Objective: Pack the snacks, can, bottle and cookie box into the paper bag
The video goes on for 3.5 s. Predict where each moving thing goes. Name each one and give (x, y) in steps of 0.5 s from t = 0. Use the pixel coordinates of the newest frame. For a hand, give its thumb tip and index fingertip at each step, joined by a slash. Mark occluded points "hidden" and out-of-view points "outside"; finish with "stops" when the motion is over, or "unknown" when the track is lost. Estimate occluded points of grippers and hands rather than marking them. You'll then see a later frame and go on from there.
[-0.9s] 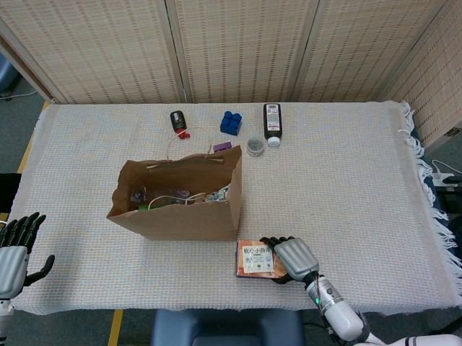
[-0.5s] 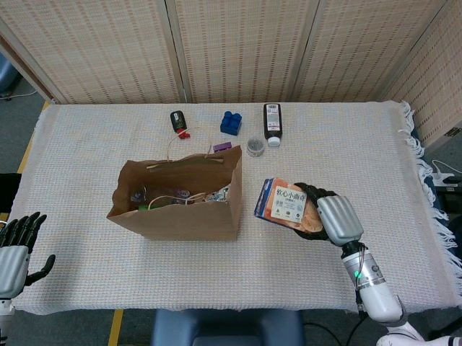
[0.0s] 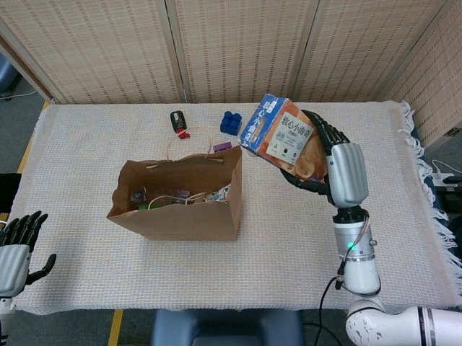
orange and blue cookie box: (286, 140) (209, 123) (171, 136) (159, 154) (180, 152) (179, 173) (178, 185) (178, 185)
right robot hand: (281, 169)/(302, 110) (214, 158)/(225, 94) (181, 169)/(186, 107) (172, 186)/(165, 122) (179, 173)/(174, 120) (192, 169)/(189, 114) (249, 180)/(248, 126) (322, 202)/(323, 151)

